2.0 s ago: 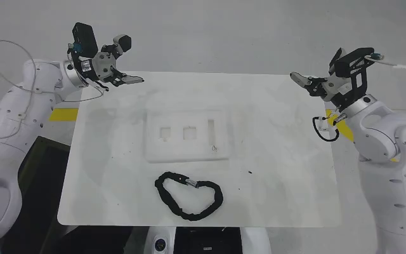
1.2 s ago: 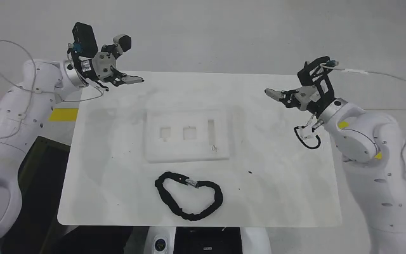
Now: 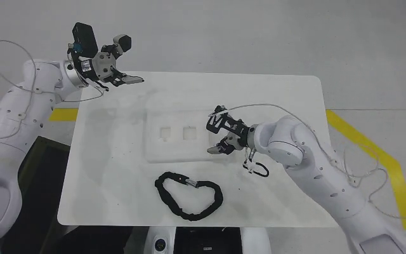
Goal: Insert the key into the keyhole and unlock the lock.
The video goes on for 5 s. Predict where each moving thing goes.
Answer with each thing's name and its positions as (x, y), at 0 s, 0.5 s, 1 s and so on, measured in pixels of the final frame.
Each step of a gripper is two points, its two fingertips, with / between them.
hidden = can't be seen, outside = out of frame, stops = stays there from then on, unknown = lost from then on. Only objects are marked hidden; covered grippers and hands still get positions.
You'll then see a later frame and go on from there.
small silver key: hidden hidden hidden hidden hidden hidden (215, 145) (219, 138) (221, 134) (226, 127) (248, 109)
robot's right gripper: (207, 153)/(226, 119) (202, 168)/(216, 132) (201, 169)/(216, 133) (199, 171)/(216, 136) (200, 163)/(221, 140) (205, 155)/(216, 146) (213, 148)/(213, 147) (219, 138)/(219, 138) (220, 134)/(221, 134) (226, 126)/(226, 126) (250, 109)/(251, 109)

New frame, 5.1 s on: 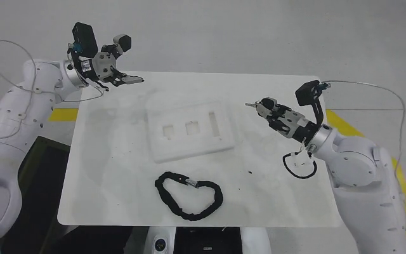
robot's left gripper: (131, 40)/(144, 84) (131, 40)/(144, 84) (141, 48)/(151, 92) (176, 103)/(168, 145) (191, 138)/(172, 178) (190, 142)/(170, 180) (192, 158)/(168, 195) (197, 173)/(171, 209) (198, 168)/(176, 203) (198, 171)/(183, 196) (195, 179)/(189, 189)

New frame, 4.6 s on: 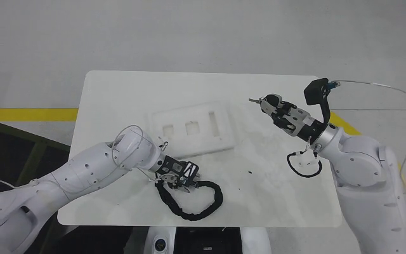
small silver key: (256, 101) (256, 101) (252, 104) (236, 118) (219, 132) (207, 143) (207, 143) (202, 140) (200, 137) stops
black sleeved chain lock: (189, 196) (189, 196) (190, 194) (191, 184) (192, 173) (193, 164) stops
white foam block with slots: (190, 131) (190, 131) (190, 130) (191, 128) (191, 125) stops
robot's left gripper: (197, 174)/(185, 194) (192, 183)/(191, 184) (195, 177)/(194, 178) (201, 156)/(201, 157) (200, 142)/(199, 143) (196, 138)/(196, 140) stops
robot's right gripper: (260, 101)/(260, 101) (260, 101)/(260, 101) (260, 101)/(260, 101) (238, 122)/(239, 121) (218, 142)/(218, 142) (207, 141)/(208, 141) (208, 141)/(209, 141) (203, 138)/(204, 138) (199, 136)/(200, 136) stops

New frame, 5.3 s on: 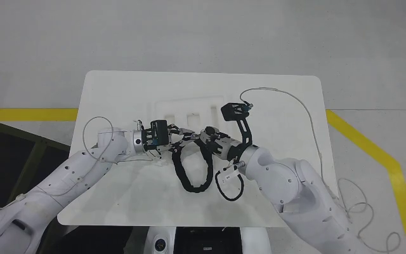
small silver key: (200, 135) (201, 135) (198, 136) (197, 137) (198, 139) (199, 141) (200, 139) (200, 138) (203, 141) stops
robot's left gripper: (196, 137)/(196, 138) (196, 137)/(196, 138) (196, 137)/(196, 138) (196, 137)/(196, 138) (196, 137)/(196, 138) (194, 147)/(194, 148) (195, 146)/(195, 147) (194, 144)/(194, 145) (197, 148)/(197, 149) stops
robot's right gripper: (200, 134)/(201, 134) (201, 135)/(202, 135) (197, 133)/(198, 133) (195, 135)/(195, 135) (186, 134)/(214, 129) (194, 156)/(219, 122) (200, 157)/(220, 118) (211, 161)/(221, 114) (207, 162)/(212, 117) (202, 151)/(204, 130) (198, 145)/(198, 141)

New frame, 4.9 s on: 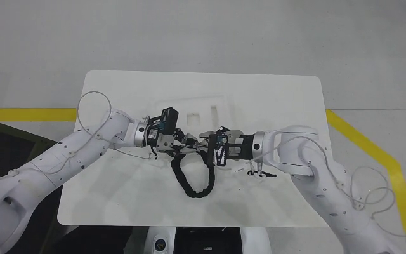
small silver key: (203, 143) (202, 142) (199, 142) (199, 141) (199, 140) (198, 139) (193, 133) (189, 127) (187, 122) (190, 121) (192, 119)
black sleeved chain lock: (193, 170) (193, 169) (190, 168) (189, 166) (189, 164) (188, 163) (185, 159) (181, 156) (180, 154) (182, 153) (184, 152)
robot's left gripper: (198, 148)/(198, 150) (197, 148)/(197, 149) (196, 147)/(195, 148) (194, 147)/(194, 148) (191, 142)/(190, 143) (191, 144)/(191, 145) (188, 141)/(188, 143) (187, 135)/(187, 137) (175, 123)/(174, 124) (177, 108)/(178, 132) (159, 64)/(166, 106)
robot's right gripper: (199, 145)/(199, 141) (195, 144)/(195, 143) (194, 147)/(194, 146) (194, 142)/(195, 141) (188, 158)/(211, 129) (186, 172)/(202, 135) (192, 149)/(192, 148) (198, 153)/(198, 153) (208, 157)/(208, 157) (202, 162)/(223, 132) (229, 118)/(258, 87)

